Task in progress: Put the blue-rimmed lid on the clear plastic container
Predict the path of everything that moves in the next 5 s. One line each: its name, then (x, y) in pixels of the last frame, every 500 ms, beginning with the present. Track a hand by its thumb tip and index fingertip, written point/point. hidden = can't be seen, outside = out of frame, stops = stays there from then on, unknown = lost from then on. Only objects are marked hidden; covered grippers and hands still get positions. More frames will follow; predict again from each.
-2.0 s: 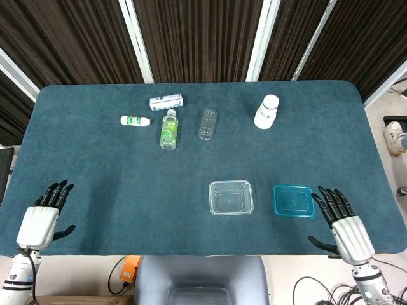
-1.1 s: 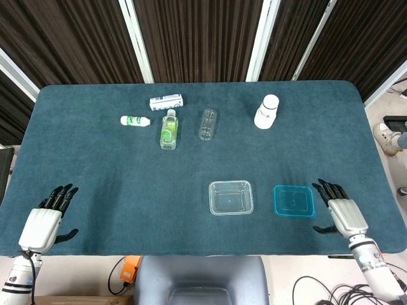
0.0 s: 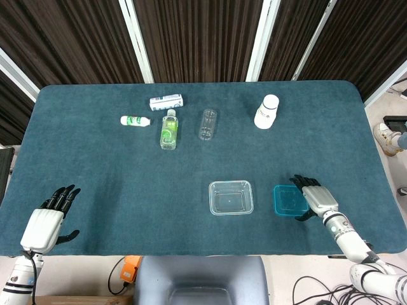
blue-rimmed lid: (294, 201) (294, 201) (294, 201) (292, 199) (287, 194) (265, 200) (247, 199) (240, 198) (238, 199) (234, 199) (230, 198)
right robot hand: (295, 218)/(290, 179) (293, 218)/(287, 179) (291, 218)/(287, 179) (290, 216)/(286, 180) (286, 213)/(282, 180) (266, 219)/(257, 185) (249, 217)/(238, 182) (242, 216)/(232, 182) (240, 217)/(230, 182) (237, 216)/(227, 182) (233, 215)/(223, 180)

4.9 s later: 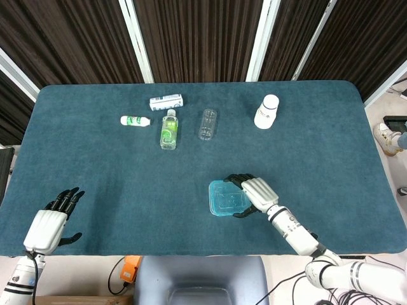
right robot hand: (233, 215)/(223, 180) (232, 215)/(222, 177) (234, 215)/(223, 176) (237, 218)/(225, 178) (251, 226)/(233, 188) (253, 229)/(233, 193) (251, 230)/(230, 193) (251, 231)/(231, 194) (252, 232)/(233, 194) (251, 232)/(234, 194) (256, 238)/(236, 201)

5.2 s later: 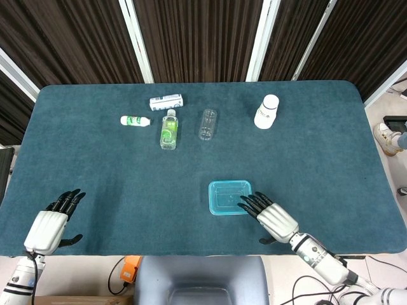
right robot hand: (259, 241)/(238, 204) (261, 243)/(238, 207) (260, 244)/(238, 208) (259, 243)/(238, 207) (259, 243)/(237, 206) (256, 240)/(235, 205) (242, 226)/(223, 202) (228, 219)/(210, 206) (224, 217)/(209, 210) (225, 216)/(211, 211) (228, 215)/(214, 209)

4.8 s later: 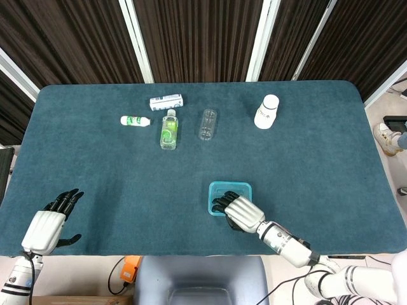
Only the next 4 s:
right robot hand: (226, 215)/(212, 210) (230, 214)/(216, 208) (229, 202)/(214, 196) (228, 198)/(213, 193) (228, 199)/(214, 194) (229, 200)/(215, 194) (231, 200)/(217, 195) (238, 196)/(221, 187) (274, 209)/(264, 180)

